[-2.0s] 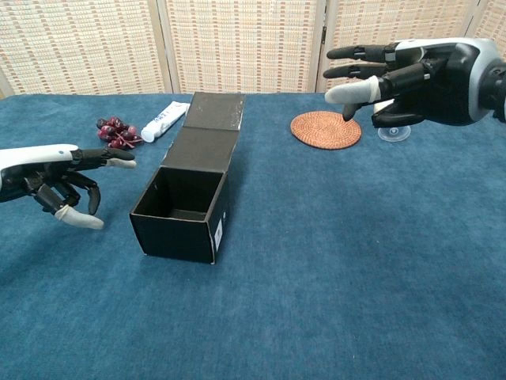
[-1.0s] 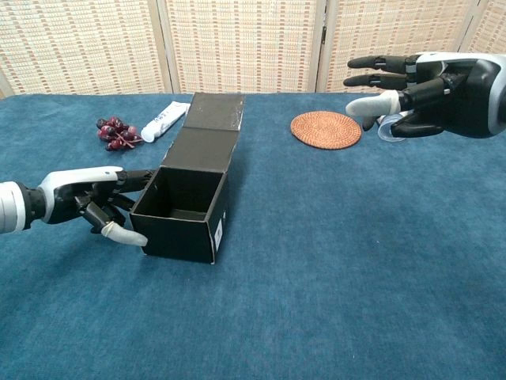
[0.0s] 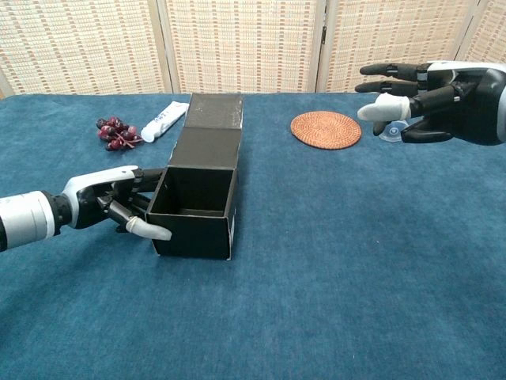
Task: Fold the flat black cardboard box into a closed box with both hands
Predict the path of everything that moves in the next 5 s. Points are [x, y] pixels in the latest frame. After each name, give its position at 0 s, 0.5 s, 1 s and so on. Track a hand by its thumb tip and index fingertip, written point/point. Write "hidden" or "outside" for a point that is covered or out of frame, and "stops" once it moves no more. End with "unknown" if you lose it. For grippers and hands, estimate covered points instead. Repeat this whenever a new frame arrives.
black cardboard box: [199, 186] [193, 172] [195, 170] [191, 161] [180, 164] [179, 185] [178, 194] [178, 201] [179, 206] [183, 208] [183, 210]
left robot hand: [169, 235]/[184, 173] [161, 227]/[177, 162] [160, 231]/[178, 161] [160, 231]/[178, 162] [160, 228]/[177, 162] [160, 228]/[177, 161] [161, 228]/[177, 161] [160, 228]/[176, 163] [160, 228]/[175, 164] [162, 228]/[173, 165] [159, 229]/[170, 166]
right robot hand: [359, 114]/[361, 70] [327, 115]/[331, 93] [254, 106]/[258, 104] [208, 101]/[211, 80] [218, 133]/[201, 74] [221, 170]/[187, 93] [212, 187]/[173, 104] [191, 192]/[158, 109] [189, 204]/[150, 118] [203, 220]/[156, 136] [215, 225]/[166, 149]

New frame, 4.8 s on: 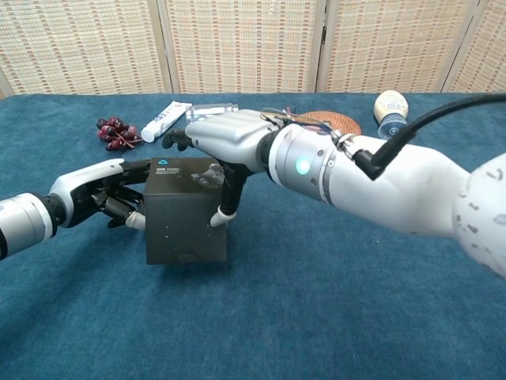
black cardboard box: [186, 209] [178, 211] [172, 214] [175, 218] [177, 221] [173, 218] [173, 215] [172, 215] [166, 210] [165, 206] [165, 203]
left robot hand: [162, 228]/[172, 165] [154, 230]/[168, 167] [150, 234]/[168, 169] [152, 240]/[168, 175] [151, 244]/[168, 178] [143, 243]/[161, 173] [129, 243]/[150, 171] [73, 260]/[116, 188] [12, 262]/[51, 196] [0, 259]/[28, 195] [0, 256]/[21, 192]
right robot hand: [212, 224]/[164, 146] [219, 227]/[168, 155] [215, 234]/[163, 162] [210, 232]/[158, 158] [205, 231]/[154, 156] [200, 230]/[149, 163] [200, 227]/[153, 167] [198, 227]/[149, 169] [190, 218]/[152, 177] [187, 213]/[156, 180] [186, 210]/[158, 181]

